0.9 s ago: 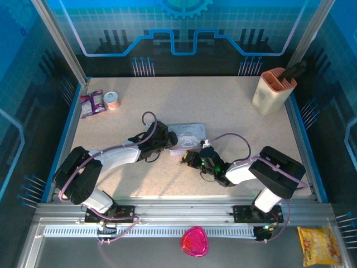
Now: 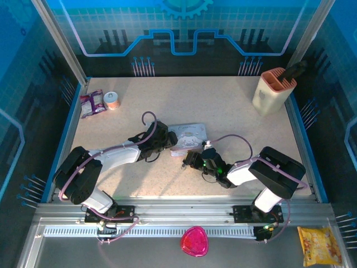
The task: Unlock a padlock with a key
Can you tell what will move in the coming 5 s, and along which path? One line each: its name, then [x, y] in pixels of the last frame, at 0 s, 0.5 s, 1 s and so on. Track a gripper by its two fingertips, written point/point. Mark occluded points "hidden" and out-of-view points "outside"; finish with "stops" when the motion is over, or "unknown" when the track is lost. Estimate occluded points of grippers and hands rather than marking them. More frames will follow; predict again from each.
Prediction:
small black padlock with key: [186, 160] [185, 159] [185, 158] [186, 158] [187, 157] [190, 155] [194, 152] [203, 149] [223, 147] [229, 156] [228, 162]
robot's left gripper: [160, 141]/[172, 137] [160, 141]/[172, 137] [160, 141]/[172, 137] [160, 141]/[171, 137] [160, 141]/[171, 137] [161, 141]/[172, 137] [160, 141]/[173, 137] [158, 141]/[173, 138] [141, 143]/[157, 143] [126, 145]/[145, 145] [126, 146]/[146, 146]
robot's right gripper: [188, 155]/[191, 156] [190, 159]/[192, 160] [187, 157]/[191, 159] [188, 158]/[189, 158] [191, 158]/[191, 158] [193, 156]/[193, 156] [196, 153]/[196, 153] [206, 150]/[206, 150] [232, 147]/[232, 147] [232, 158]/[232, 158] [231, 161]/[231, 162]

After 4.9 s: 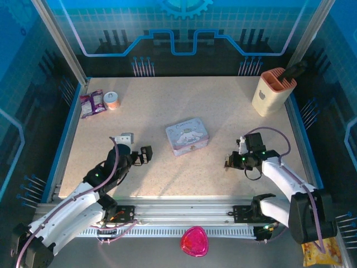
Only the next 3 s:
robot's left gripper: [126, 146]/[146, 146] [125, 146]/[145, 145] [118, 138]/[139, 136] [104, 132]/[125, 129] [113, 127]/[133, 127] [111, 124]/[130, 122] [111, 125]/[130, 123]
robot's right gripper: [231, 162]/[231, 162] [231, 158]/[237, 159] [234, 137]/[252, 140] [240, 133]/[261, 134] [228, 130]/[247, 126] [232, 124]/[251, 123] [234, 124]/[253, 123]

